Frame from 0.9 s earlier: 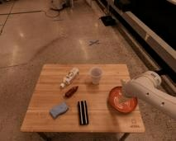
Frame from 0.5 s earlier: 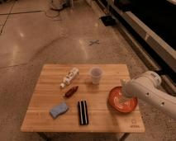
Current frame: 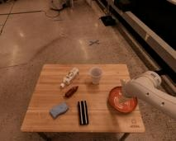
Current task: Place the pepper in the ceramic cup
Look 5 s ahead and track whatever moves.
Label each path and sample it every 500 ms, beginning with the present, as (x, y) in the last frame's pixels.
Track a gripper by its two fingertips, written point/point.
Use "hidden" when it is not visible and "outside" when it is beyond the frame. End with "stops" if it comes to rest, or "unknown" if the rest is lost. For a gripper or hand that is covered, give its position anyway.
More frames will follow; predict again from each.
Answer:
dark red pepper: (71, 92) (71, 92) (71, 92) (71, 92) (71, 92) (71, 92) (71, 92) (71, 92) (71, 92) (71, 92) (72, 88)
robot's right gripper: (120, 81)/(120, 101) (120, 81)/(120, 101) (120, 81)/(120, 101) (113, 80)/(115, 100) (93, 75)/(99, 95) (79, 78)/(89, 94) (69, 81)/(80, 95) (64, 86)/(76, 97) (63, 88)/(75, 98) (65, 91)/(75, 98) (69, 90)/(71, 92)

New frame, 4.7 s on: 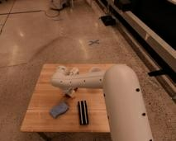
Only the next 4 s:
dark red pepper: (71, 92) (73, 86) (75, 79) (79, 72) (84, 69) (90, 68) (94, 69) (95, 72) (95, 74)
robot's right gripper: (67, 92)/(73, 97) (70, 88)/(71, 89) (72, 81)/(73, 82) (75, 74)/(76, 75) (82, 71)/(82, 71) (86, 69)/(87, 71) (89, 65)/(93, 76) (89, 64)/(94, 78) (92, 63)/(96, 77)

